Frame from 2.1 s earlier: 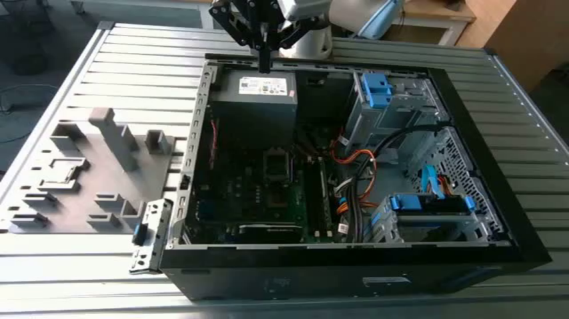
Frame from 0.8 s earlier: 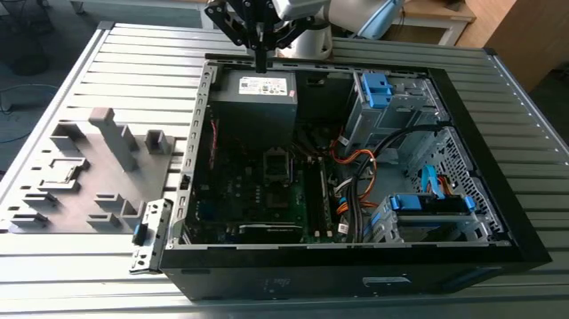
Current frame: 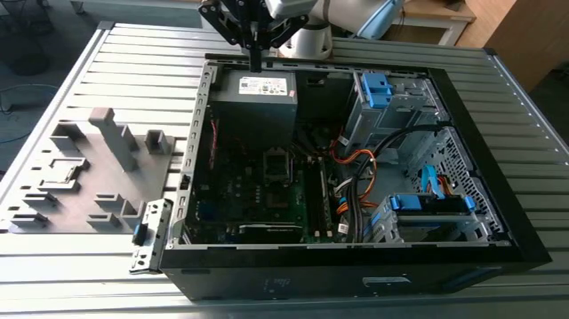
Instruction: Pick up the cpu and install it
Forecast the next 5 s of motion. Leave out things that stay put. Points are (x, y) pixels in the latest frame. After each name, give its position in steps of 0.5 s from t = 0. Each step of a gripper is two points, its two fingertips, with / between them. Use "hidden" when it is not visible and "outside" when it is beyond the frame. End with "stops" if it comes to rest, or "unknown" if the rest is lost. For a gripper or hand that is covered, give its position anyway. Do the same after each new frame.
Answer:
gripper: (257, 72)/(257, 72) (254, 72)/(254, 72) (250, 71)/(250, 71) (246, 70)/(246, 70) (241, 69)/(241, 69) (236, 68)/(235, 68) (230, 67)/(229, 67) (224, 66)/(223, 66) (218, 66)/(218, 66) (212, 65)/(212, 65) (205, 64)/(205, 64)

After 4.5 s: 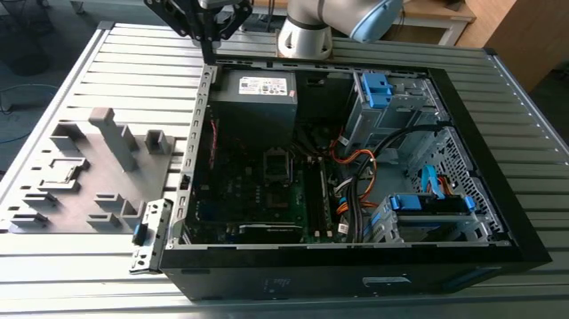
gripper: (212, 65)/(212, 65) (205, 64)/(205, 64) (198, 64)/(198, 64) (190, 64)/(190, 64) (183, 65)/(182, 65) (176, 65)/(176, 65) (169, 66)/(169, 66) (162, 66)/(161, 66) (154, 67)/(153, 67) (148, 68)/(147, 68) (141, 69)/(141, 68)

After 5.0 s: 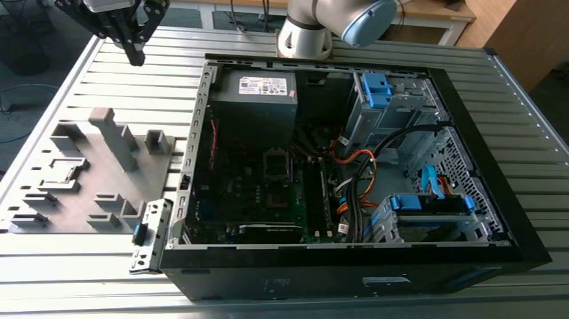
gripper: (141, 69)/(141, 68) (134, 69)/(134, 69) (127, 70)/(126, 70) (118, 71)/(117, 71) (110, 72)/(110, 72) (107, 72)/(106, 72) (107, 72)/(106, 72) (107, 72)/(106, 72) (104, 72)/(104, 72) (99, 74)/(99, 74) (93, 76)/(92, 76)

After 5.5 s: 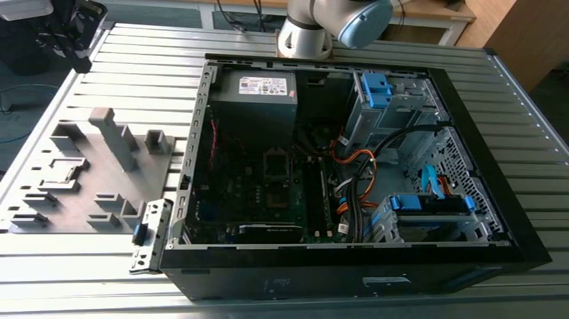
gripper: (89, 77)/(88, 77) (88, 77)/(88, 77) (87, 78)/(87, 78) (83, 80)/(83, 80) (77, 83)/(76, 83) (70, 86)/(70, 86) (65, 90)/(64, 90) (60, 96)/(59, 96) (56, 103)/(55, 102) (52, 109)/(52, 109) (50, 116)/(49, 116)

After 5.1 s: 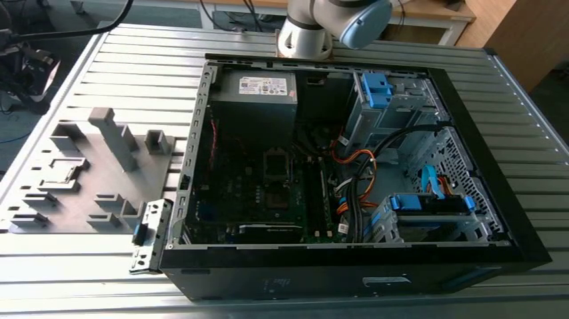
gripper: (49, 118)/(49, 118) (47, 123)/(47, 123) (47, 127)/(47, 127) (46, 130)/(45, 130) (46, 130)/(45, 130) (46, 130)/(45, 130) (46, 130)/(46, 130) (44, 133)/(43, 133) (42, 137)/(42, 137) (42, 140)/(42, 140) (44, 144)/(44, 144)

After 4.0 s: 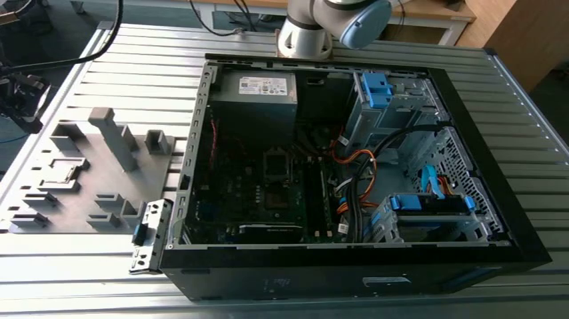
gripper: (42, 137)/(42, 137) (42, 140)/(42, 140) (44, 144)/(44, 144) (47, 148)/(47, 148) (49, 151)/(49, 151) (50, 154)/(49, 154) (51, 158)/(50, 158) (52, 161)/(52, 161) (53, 165)/(52, 165) stops

